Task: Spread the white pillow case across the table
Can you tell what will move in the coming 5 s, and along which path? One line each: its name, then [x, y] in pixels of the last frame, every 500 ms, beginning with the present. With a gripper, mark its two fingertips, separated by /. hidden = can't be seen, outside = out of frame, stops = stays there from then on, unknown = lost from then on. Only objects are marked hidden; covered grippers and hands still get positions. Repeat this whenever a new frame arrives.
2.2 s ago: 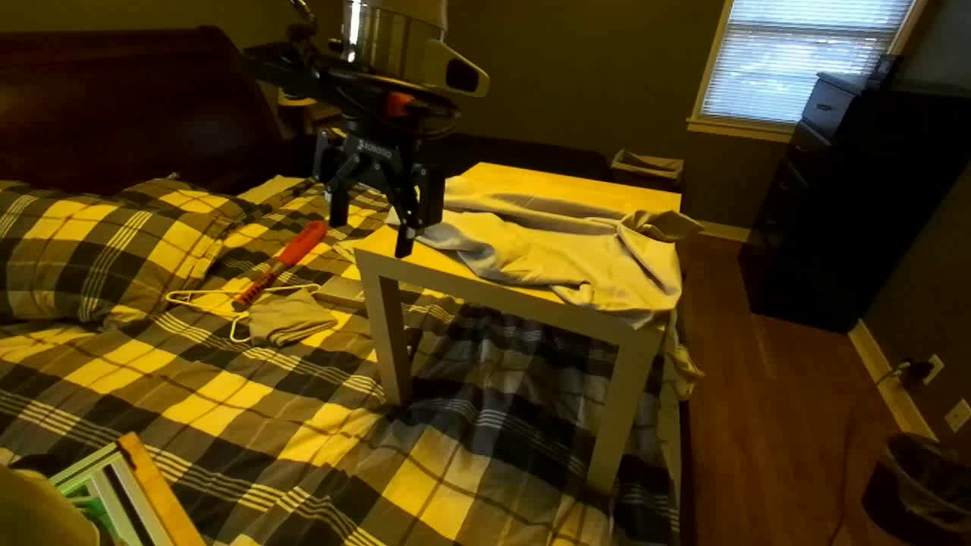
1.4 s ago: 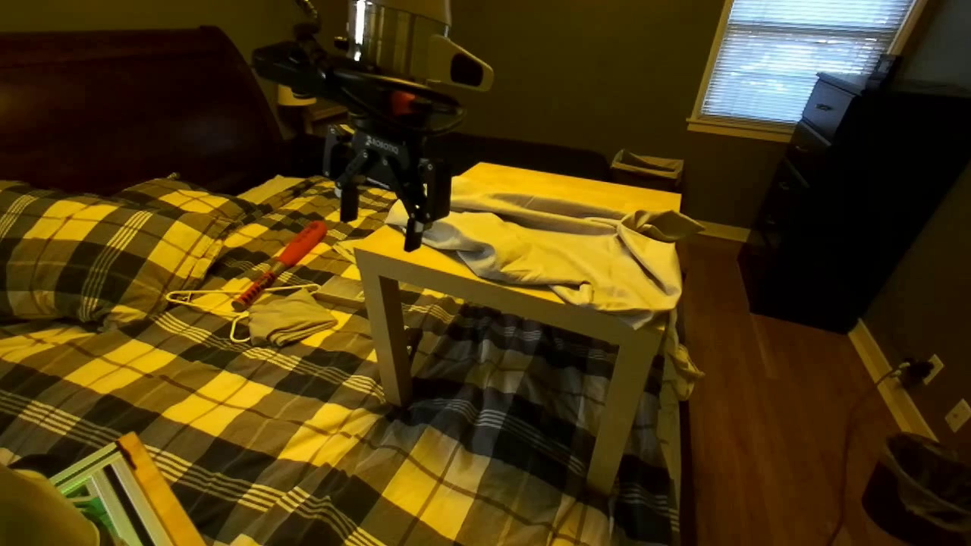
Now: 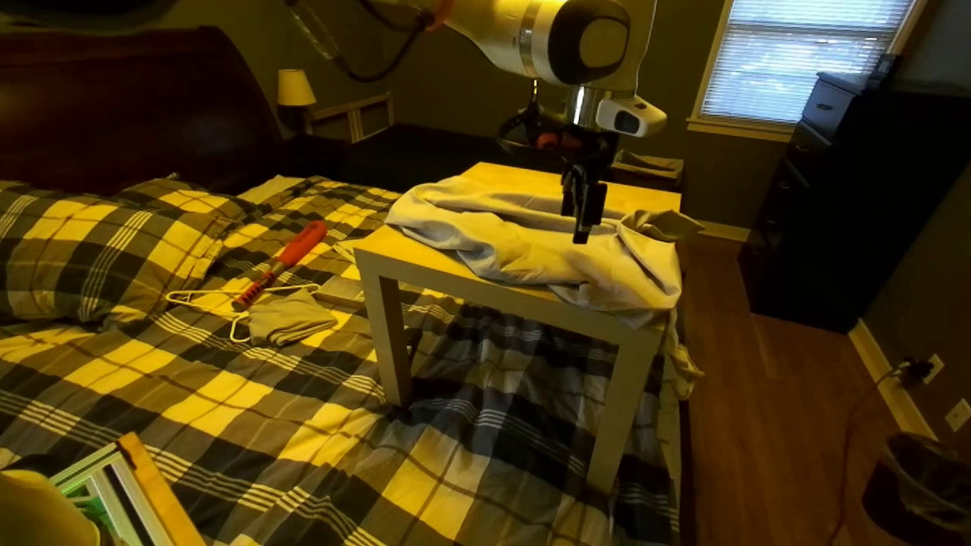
gripper: [581, 244]/[568, 219] [597, 236]/[594, 212] [607, 250]/[608, 226] [639, 259]/[638, 237] [678, 268]/[676, 244] [698, 266]/[695, 242] [665, 178]/[651, 155] [571, 144]/[555, 121] [503, 161]/[490, 140] [494, 182]/[482, 163] [493, 184]/[481, 166]

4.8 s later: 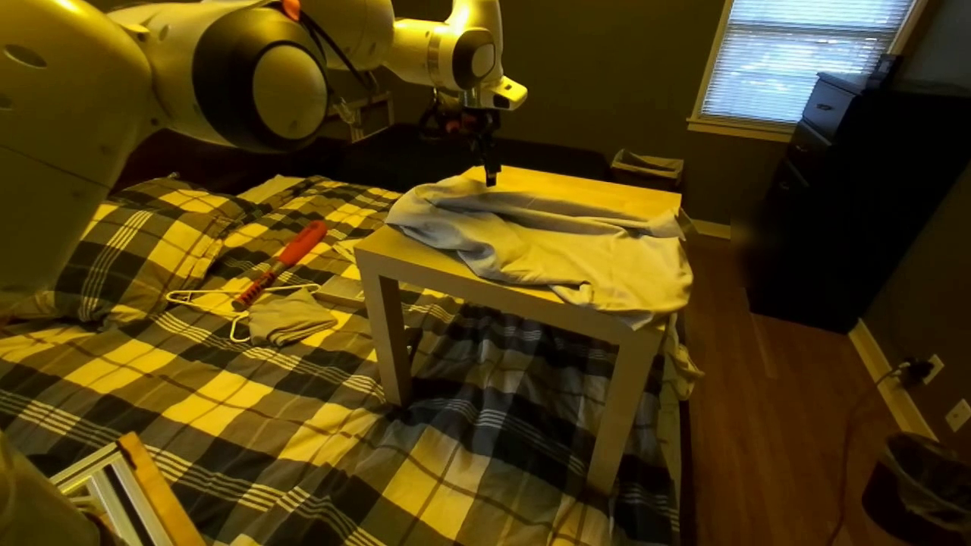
white pillow case: [552, 247] [552, 247] [552, 247] [552, 247] [551, 245] [551, 236] stops
gripper: [493, 185]/[481, 166] [489, 184]/[477, 166] [480, 187]/[470, 173] [474, 187]/[472, 184] [476, 182]/[476, 182] [496, 140]/[496, 140] [511, 128]/[511, 127] [508, 148]/[504, 134] [486, 140]/[478, 125] [453, 162]/[440, 146] [439, 201]/[421, 187]

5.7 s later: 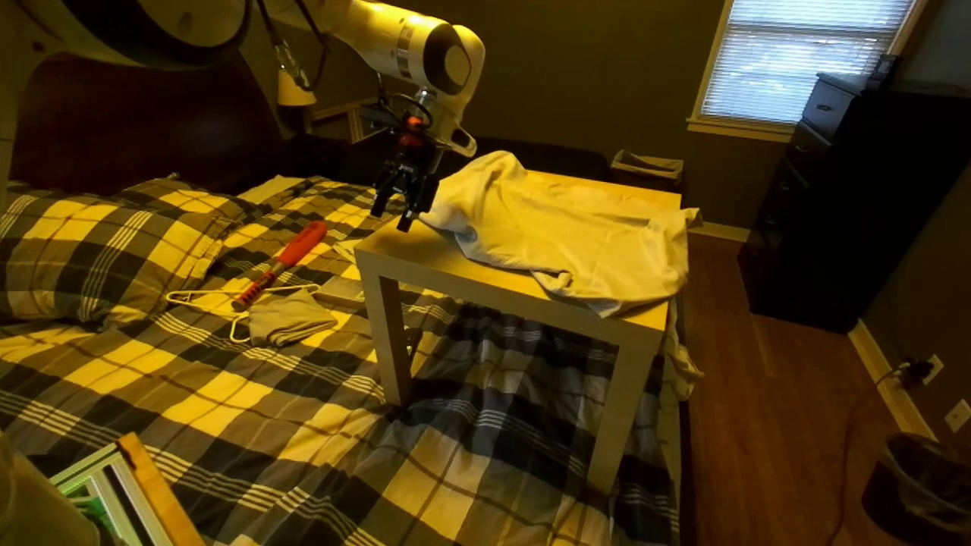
gripper: [403, 231]/[378, 217] [424, 221]/[399, 205] [441, 215]/[411, 198] [428, 242]/[394, 226] [434, 242]/[399, 228] [448, 243]/[415, 230] [459, 235]/[427, 220] [473, 220]/[442, 204] [466, 220]/[445, 207] [447, 210]/[444, 208] [425, 212]/[424, 211]

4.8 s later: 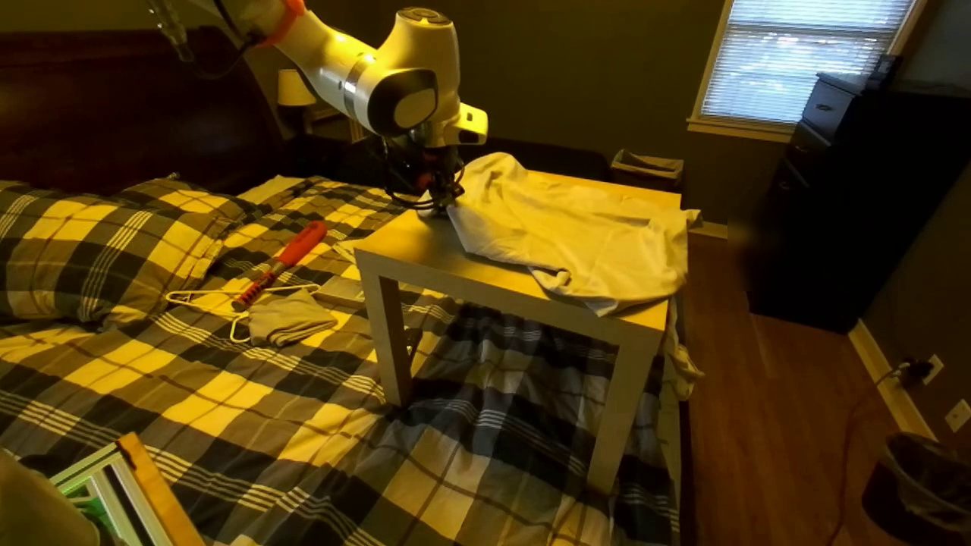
white pillow case: [554, 232] [537, 239] [512, 249] [508, 253] [508, 255] [508, 255] [502, 257] [484, 262] [476, 266] [473, 268] [481, 263]
gripper: [441, 210]/[441, 210] [388, 203]/[387, 203] [344, 204]/[343, 203] [369, 226]/[353, 210] [440, 221]/[402, 200] [463, 216]/[430, 205] [457, 235]/[430, 224] [426, 241]/[401, 225] [409, 245]/[384, 225] [396, 248]/[368, 228] [434, 238]/[409, 219]

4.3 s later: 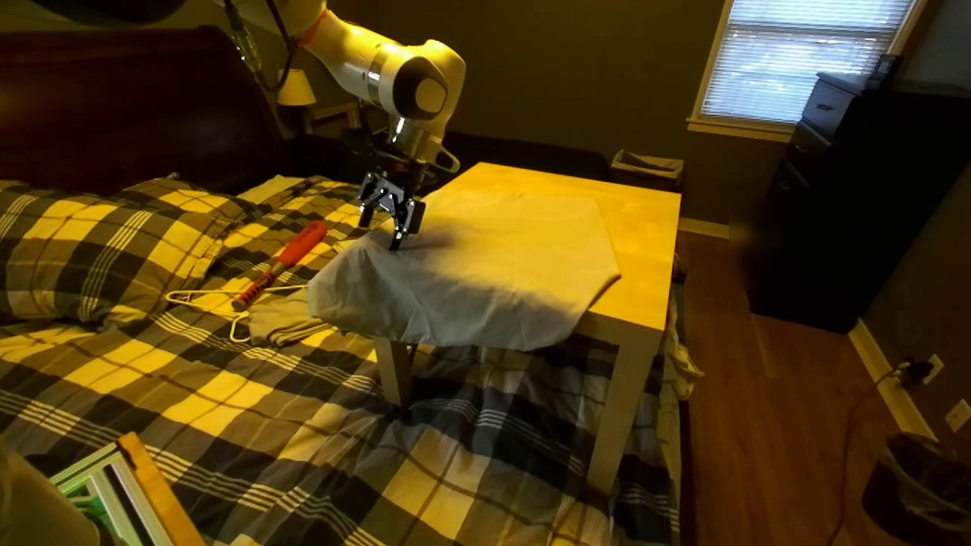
white pillow case: [470, 270] [479, 265] [485, 262] [491, 259] [496, 255] [499, 251] [505, 248] [518, 246] [526, 243] stops
gripper: [393, 249]/[365, 228] [422, 239]/[395, 220] [448, 241]/[430, 222] [464, 236]/[455, 215] [476, 233]/[470, 216] [482, 226]/[478, 213] [498, 224]/[500, 211] [516, 226]/[525, 211] [523, 222]/[531, 206] [527, 208]/[522, 189] [527, 207]/[521, 188]

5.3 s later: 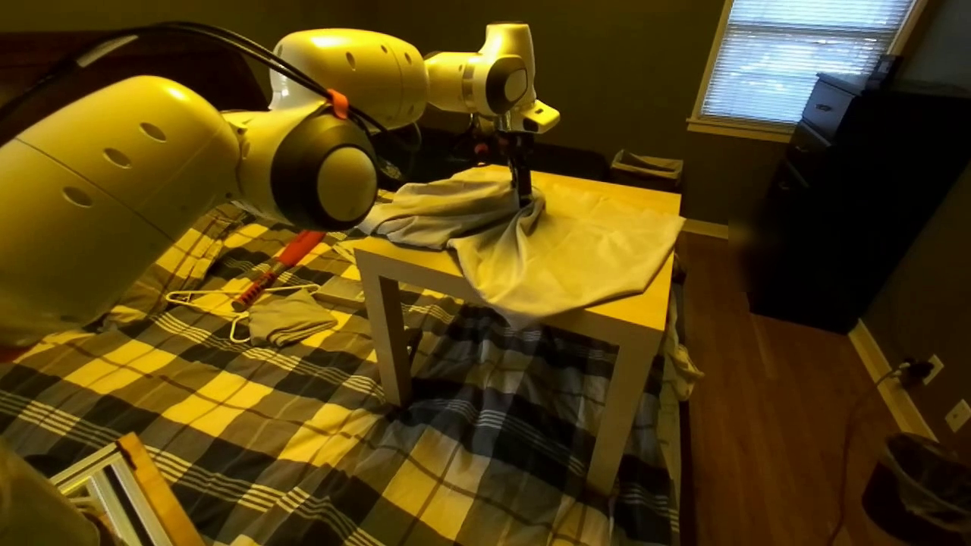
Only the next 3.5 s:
white pillow case: [526, 238] [527, 238] [528, 241] [532, 233] [542, 233] [553, 235] stops
gripper: [526, 205]/[519, 187] [530, 184]/[524, 168] [542, 234]/[547, 220] [555, 232]/[558, 212] [576, 232]/[566, 214] [600, 235]/[585, 221] [609, 232]/[593, 219] [599, 199]/[584, 189]

